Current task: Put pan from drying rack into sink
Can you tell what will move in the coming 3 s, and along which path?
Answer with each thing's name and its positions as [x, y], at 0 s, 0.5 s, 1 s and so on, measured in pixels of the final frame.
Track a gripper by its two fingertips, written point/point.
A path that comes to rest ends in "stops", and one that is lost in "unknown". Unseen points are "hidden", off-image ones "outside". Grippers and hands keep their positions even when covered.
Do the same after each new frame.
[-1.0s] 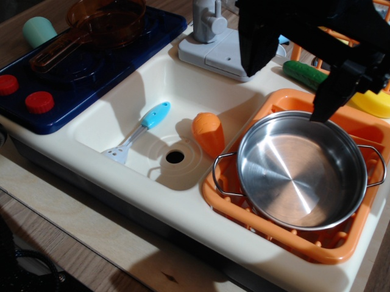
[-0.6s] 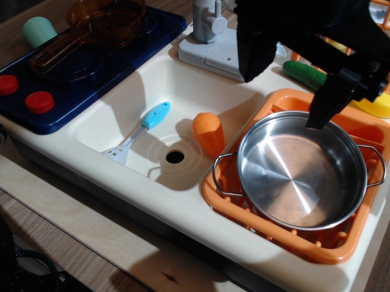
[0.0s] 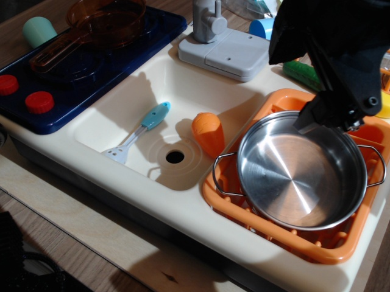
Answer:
silver two-handled pan: [302, 170] [302, 170] [302, 170] [302, 169] [299, 165] [226, 134] [153, 102]
black robot gripper: [272, 64]/[299, 131] [275, 72]/[283, 132] [282, 92]/[285, 147] [286, 119]/[289, 146] [281, 120]/[283, 131] [221, 93]/[218, 102] [161, 66]/[153, 73]

